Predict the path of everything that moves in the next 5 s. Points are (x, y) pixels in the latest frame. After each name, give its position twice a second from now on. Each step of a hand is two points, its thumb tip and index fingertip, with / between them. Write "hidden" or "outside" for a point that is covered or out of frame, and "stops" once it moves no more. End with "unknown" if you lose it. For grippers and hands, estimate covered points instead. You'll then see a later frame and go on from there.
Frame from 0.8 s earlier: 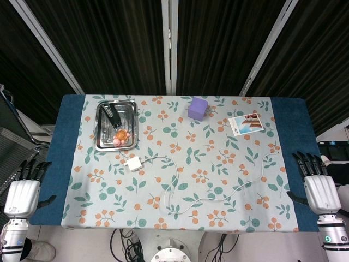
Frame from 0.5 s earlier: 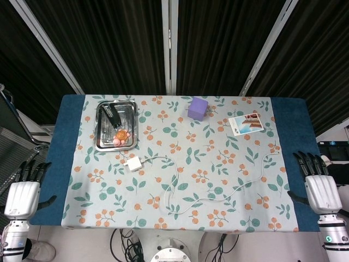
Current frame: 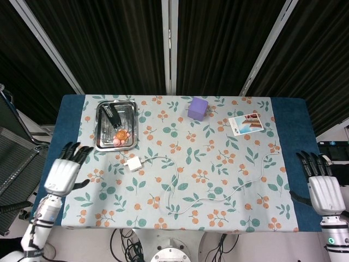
white charger block: (134, 164) (134, 164) (134, 164) (136, 167) (137, 168) (137, 166) (146, 163) (164, 159) (173, 157) (177, 158) (178, 158)
white USB cable: (208, 185) (208, 185) (208, 185) (210, 187) (210, 188) (210, 187) (212, 186) (216, 184) (219, 183) stops
left robot hand: (89, 180)/(93, 147) (113, 178)/(119, 149) (132, 177)/(139, 151) (139, 177)/(146, 154) (134, 176)/(139, 157) (135, 175)/(138, 158) (145, 172)/(147, 156) (163, 168)/(165, 152) (172, 166)/(175, 150) (176, 166)/(178, 150) (177, 167)/(179, 150)
right robot hand: (290, 192)/(297, 153) (292, 192)/(298, 154) (293, 193)/(300, 155) (294, 194)/(302, 156) (295, 194)/(303, 156) (293, 194)/(300, 155) (271, 190)/(275, 152) (226, 181)/(224, 150) (199, 170)/(196, 151) (190, 162)/(189, 151) (188, 160)/(187, 154)

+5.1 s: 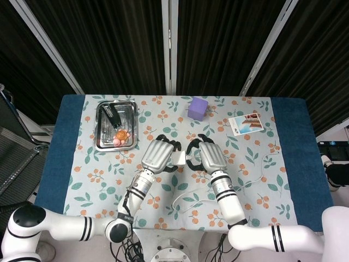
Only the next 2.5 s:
white charger block: (178, 158) (177, 158) (165, 158) (150, 162) stops
left robot hand: (177, 167)/(179, 150) (176, 167)/(178, 151) (164, 166)/(166, 150) (141, 171)/(142, 155) (103, 177)/(99, 156) (65, 183)/(57, 157)
right robot hand: (188, 160)/(187, 154) (187, 160)/(187, 156) (199, 159)/(200, 154) (222, 159)/(223, 151) (245, 169)/(249, 150) (268, 180)/(274, 149)

